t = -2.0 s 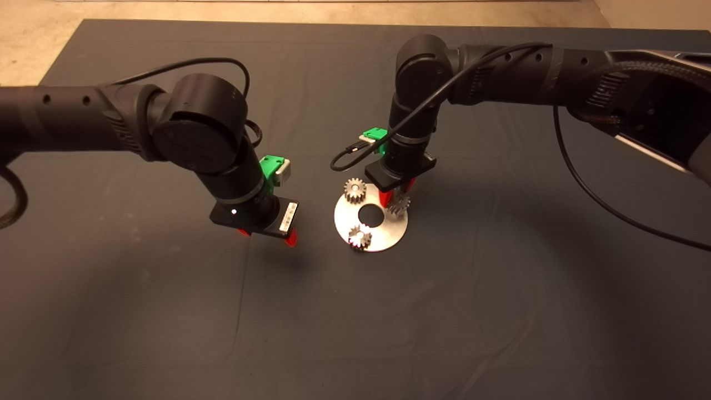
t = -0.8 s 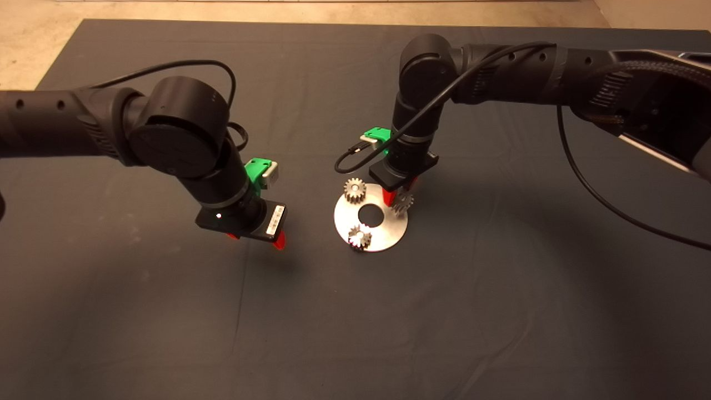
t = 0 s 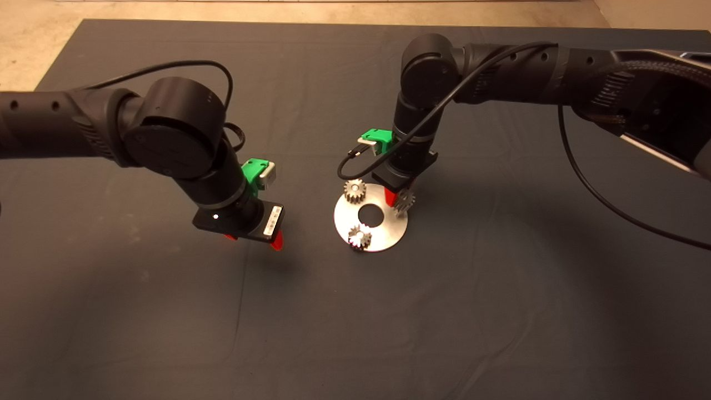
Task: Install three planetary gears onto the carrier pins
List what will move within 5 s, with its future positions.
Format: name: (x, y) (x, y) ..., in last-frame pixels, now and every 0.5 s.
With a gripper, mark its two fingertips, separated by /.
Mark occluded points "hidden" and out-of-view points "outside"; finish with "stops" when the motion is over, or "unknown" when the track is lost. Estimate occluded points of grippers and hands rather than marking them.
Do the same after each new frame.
robot's left gripper: (240, 240)/(276, 245) (239, 240)/(274, 245) (236, 241)/(271, 246) (236, 242)/(271, 246) (236, 243)/(272, 248) (232, 246)/(267, 251) (223, 250)/(259, 255) (216, 259)/(253, 264) (215, 263)/(252, 270) stops

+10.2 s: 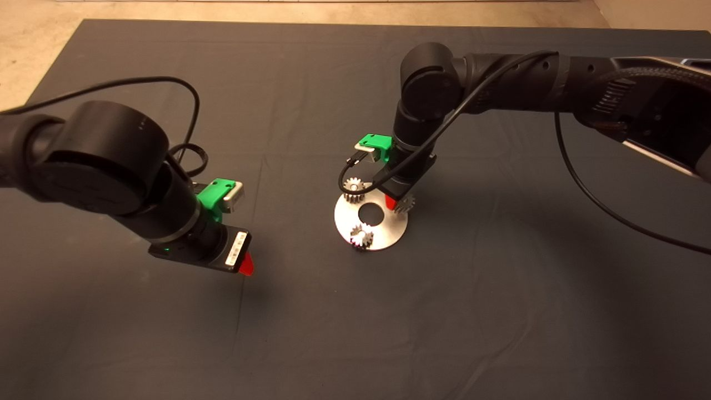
robot's left gripper: (208, 265)/(246, 270) (208, 265)/(246, 271) (207, 265)/(247, 271) (207, 267)/(248, 273) (204, 267)/(249, 273) (203, 268)/(247, 275) (201, 269)/(245, 275) (199, 269)/(244, 275) (199, 269)/(244, 276) (194, 273)/(239, 280) (191, 275)/(236, 281)

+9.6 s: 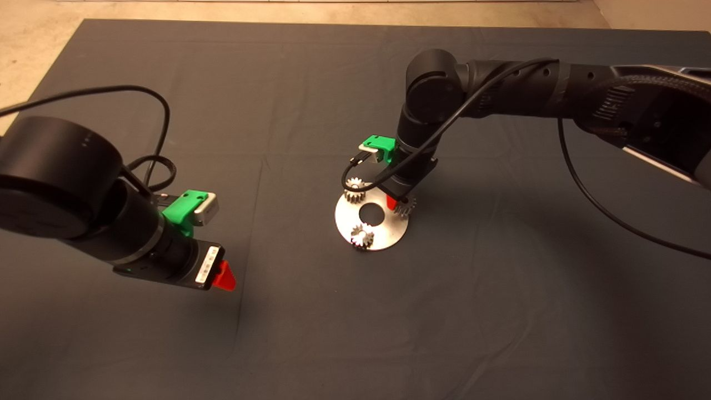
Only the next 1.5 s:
robot's right gripper: (394, 206)/(404, 197) (395, 206)/(408, 194) (399, 193)/(415, 178) (431, 170)/(452, 153)

